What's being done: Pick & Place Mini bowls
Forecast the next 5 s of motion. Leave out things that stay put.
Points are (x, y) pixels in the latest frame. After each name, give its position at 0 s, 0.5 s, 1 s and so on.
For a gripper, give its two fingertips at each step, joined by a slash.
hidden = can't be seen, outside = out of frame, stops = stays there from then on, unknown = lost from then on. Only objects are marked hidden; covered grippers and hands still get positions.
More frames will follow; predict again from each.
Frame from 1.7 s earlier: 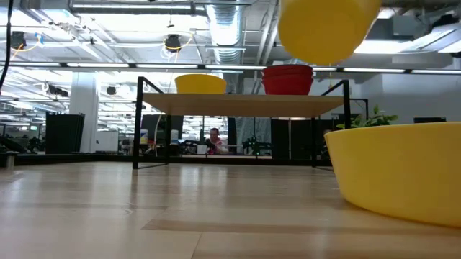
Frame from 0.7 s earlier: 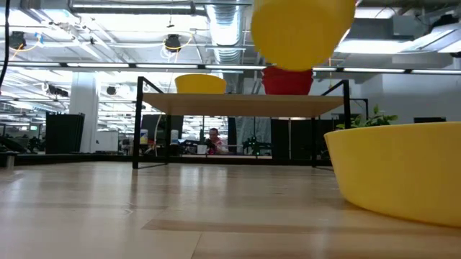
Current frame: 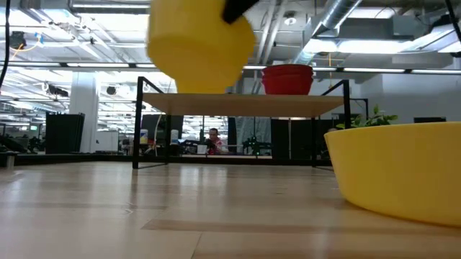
yellow mini bowl: (201, 36) (191, 32) (181, 29) (172, 26) (169, 25) (169, 25) (166, 22) (165, 19) (168, 17) (166, 18) (159, 19)
robot's left gripper: outside outside outside outside (136, 14)/outside (130, 3)/outside outside outside outside outside outside
robot's right gripper: (227, 24)/(227, 24) outside outside outside outside outside outside outside outside outside outside

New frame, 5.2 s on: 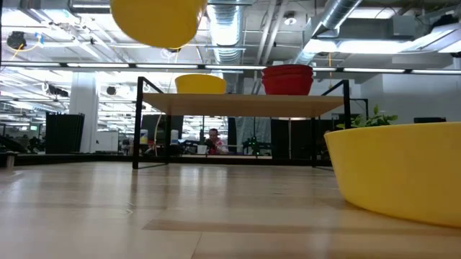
yellow mini bowl: (158, 6) (170, 3) (176, 13) (168, 16) (155, 7) (161, 13) (189, 19) (195, 48) (198, 56) (200, 63) (203, 62)
robot's left gripper: outside outside outside outside outside outside (186, 2)/(186, 2) (195, 34)/(195, 34) (197, 43)/(197, 43) (198, 54)/(198, 54) (200, 51)/(199, 51)
robot's right gripper: outside outside outside (285, 32)/(287, 33) outside outside outside outside stops

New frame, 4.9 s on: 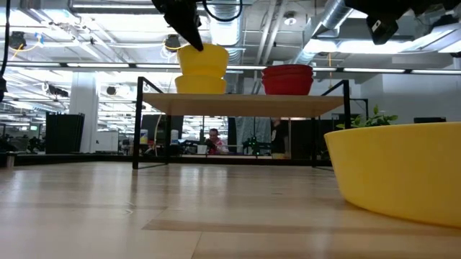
yellow mini bowl: (203, 61) (205, 67) (202, 72) (197, 77) (196, 78) (197, 77) (199, 76) (199, 75) (199, 77) (198, 82) (198, 82)
robot's left gripper: (200, 51)/(199, 51) (202, 57)/(202, 57) (200, 59)/(200, 59) (199, 60)/(198, 60) (195, 71)/(195, 71) (196, 65)/(196, 65) (196, 66)/(195, 64) (193, 49)/(191, 46) (200, 54)/(199, 53) (197, 67)/(197, 67) (202, 46)/(201, 45)

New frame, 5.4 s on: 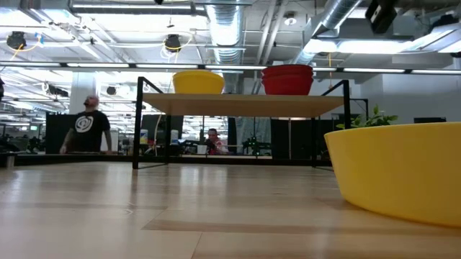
robot's right gripper: outside outside outside (367, 4)/(363, 25) (376, 58)/(375, 77) (387, 79)/(384, 96) (395, 112)/(391, 126) (401, 122)/(391, 131) (392, 129)/(384, 136) (400, 132)/(392, 140) (398, 162)/(390, 168)

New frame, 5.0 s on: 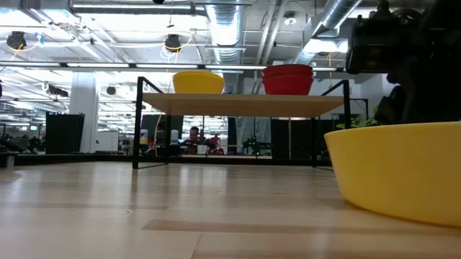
yellow mini bowl: (421, 173) (448, 167) (403, 85) (287, 69) (245, 97) (237, 121) (235, 123) (234, 120) (232, 121) (229, 121) (225, 121)
robot's left gripper: outside outside outside outside (183, 65)/(171, 65) (179, 66)/(166, 66) (182, 85)/(169, 87) (193, 93)/(180, 96) (195, 95)/(182, 97) (187, 95)/(173, 97) (179, 113)/(165, 116)
robot's right gripper: (398, 162)/(390, 168) (412, 165)/(411, 165) (367, 128)/(367, 128) (278, 92)/(278, 92) (259, 108)/(259, 108) (254, 136)/(254, 136) (254, 135)/(254, 135) (250, 133)/(250, 133) (247, 131)/(247, 131) stops

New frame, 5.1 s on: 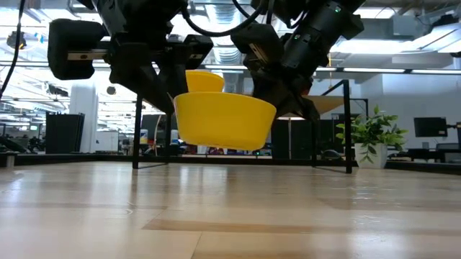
yellow mini bowl: (225, 121) (224, 116) (220, 109) (210, 112) (200, 114) (189, 101) (194, 22) (193, 33) (192, 45) (194, 52) (197, 58)
robot's left gripper: (182, 110)/(168, 113) (177, 110)/(175, 110) (174, 108)/(173, 108) (170, 106)/(169, 107) (155, 111)/(154, 111) (140, 101)/(140, 101) (170, 14)/(169, 14) (173, 24)/(173, 24) (187, 40)/(187, 40) (186, 54)/(186, 54) (186, 54)/(186, 54)
robot's right gripper: (246, 129)/(246, 129) (242, 127)/(242, 127) (236, 120)/(239, 123) (240, 91)/(248, 108) (281, 58)/(284, 74) (324, 68)/(324, 75) (330, 75)/(330, 75) (301, 116)/(302, 116) (291, 135)/(291, 135) (287, 136)/(287, 136) (285, 136)/(285, 136)

